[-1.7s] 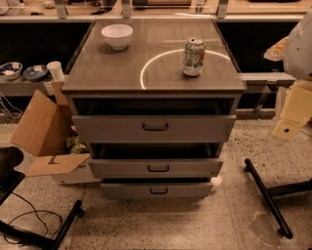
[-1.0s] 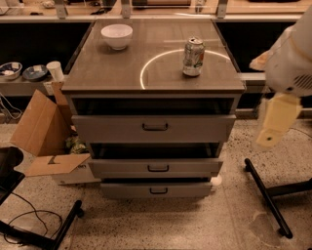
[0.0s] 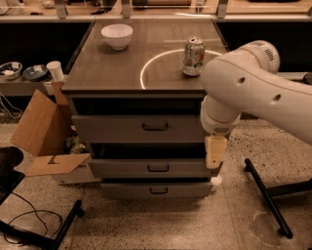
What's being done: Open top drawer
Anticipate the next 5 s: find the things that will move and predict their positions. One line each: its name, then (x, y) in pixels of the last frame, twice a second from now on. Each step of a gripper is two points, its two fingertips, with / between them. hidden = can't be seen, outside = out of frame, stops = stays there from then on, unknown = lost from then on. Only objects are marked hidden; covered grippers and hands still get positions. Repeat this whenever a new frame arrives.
grey drawer with black handle: (154, 121) (154, 121) (154, 121) (154, 121) (154, 121) (154, 125) (154, 129) stops
robot gripper with yellow fingers: (212, 169)/(210, 153) (206, 167)/(205, 146) (203, 161)/(201, 138) (200, 153)/(200, 130) (196, 150)/(197, 132) (198, 141)/(198, 133) (198, 141)/(198, 135) (198, 144)/(198, 138) (198, 146)/(198, 137) (198, 150)/(198, 135) (200, 156)/(199, 131)

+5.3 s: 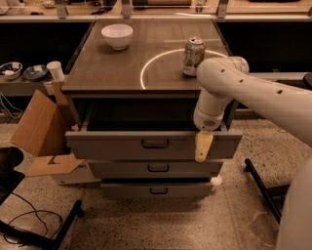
grey drawer with black handle: (154, 131) (154, 136) (154, 143) (154, 147) (154, 151) (154, 153) (154, 157) stops
robot gripper with yellow fingers: (199, 163)/(199, 137) (200, 170)/(200, 153) (202, 166)/(201, 161) (205, 174)/(205, 168) (209, 182)/(208, 175) (209, 185)/(208, 179) (210, 192)/(209, 186) (210, 194)/(209, 188) (210, 196)/(209, 190) (208, 204)/(207, 186) (206, 214)/(205, 180)

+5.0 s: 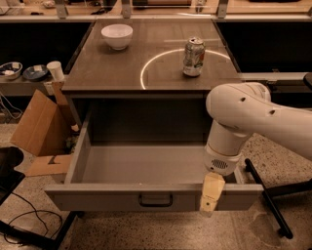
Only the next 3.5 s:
grey drawer with black handle: (154, 159) (154, 160) (153, 163) (153, 165) (153, 168) (153, 172) stops
robot gripper with yellow fingers: (206, 214)/(205, 180) (212, 231)/(210, 200) (217, 228)/(214, 208) (219, 220)/(217, 208) (219, 223)/(217, 213) (219, 226)/(218, 217) (216, 229)/(215, 217) (218, 239)/(215, 209)

